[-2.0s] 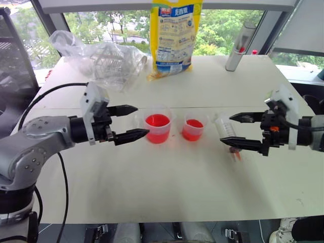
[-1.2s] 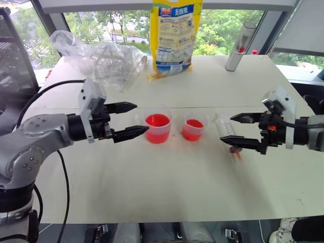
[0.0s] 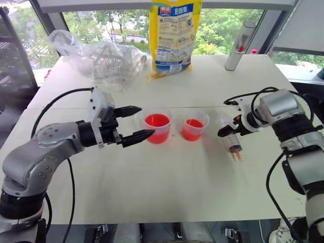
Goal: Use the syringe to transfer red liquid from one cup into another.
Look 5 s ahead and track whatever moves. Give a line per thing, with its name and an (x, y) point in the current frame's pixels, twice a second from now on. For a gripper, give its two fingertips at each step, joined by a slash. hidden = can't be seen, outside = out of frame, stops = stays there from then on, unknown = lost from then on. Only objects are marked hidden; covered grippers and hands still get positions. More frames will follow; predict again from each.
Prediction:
clear plastic syringe: (227, 134) (230, 134) (210, 46) (158, 74) (153, 105) (153, 106) (153, 106) (154, 101) (155, 97) (155, 94) (153, 98)
left gripper: (142, 109)/(155, 131) (139, 105)/(152, 127) (131, 64)/(146, 87) (128, 55)/(143, 78) (144, 60)/(156, 82) (151, 69)/(163, 91) (155, 83)/(157, 86) (156, 74)/(159, 78) (157, 69)/(159, 72) (157, 63)/(159, 66) (154, 55)/(158, 64)
right gripper: (226, 135)/(218, 134) (226, 133)/(220, 133) (211, 42)/(198, 52) (161, 70)/(147, 77) (155, 102)/(144, 110) (155, 103)/(145, 111) (155, 103)/(145, 112) (157, 97)/(146, 105) (157, 96)/(147, 104) (157, 95)/(147, 103) (156, 98)/(146, 107)

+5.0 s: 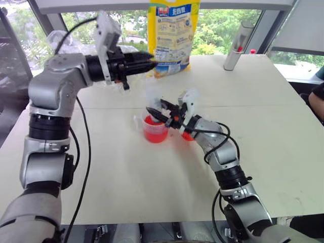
clear plastic syringe: (153, 98) (149, 97) (166, 62) (205, 83) (202, 89) (201, 91) (201, 91) (200, 93) (200, 95) (202, 92) (206, 80)
left gripper: (154, 55)/(158, 64) (135, 49)/(149, 69) (122, 61)/(137, 82) (150, 57)/(164, 78) (184, 42)/(196, 65) (203, 48)/(211, 64) (207, 57)/(209, 61) (205, 63)/(208, 67) (204, 68)/(207, 71) (203, 68)/(207, 75) (180, 45)/(191, 63)
right gripper: (156, 98)/(146, 107) (151, 95)/(141, 105) (169, 64)/(154, 72) (207, 80)/(193, 88) (204, 87)/(191, 94) (203, 88)/(189, 95) (203, 89)/(189, 96) (202, 89)/(189, 97) (202, 89)/(188, 97) (205, 87)/(191, 94) (208, 75)/(193, 83)

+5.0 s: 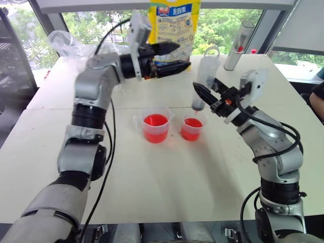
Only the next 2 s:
clear plastic syringe: (206, 80) (222, 52) (229, 102) (223, 128) (225, 128)
left gripper: (180, 45)/(191, 63) (154, 74)/(164, 93) (153, 88)/(164, 106) (152, 90)/(164, 108) (149, 98)/(159, 116)
right gripper: (208, 75)/(193, 83) (225, 48)/(210, 55) (228, 104)/(219, 106) (222, 128)/(212, 126) (239, 103)/(221, 110)

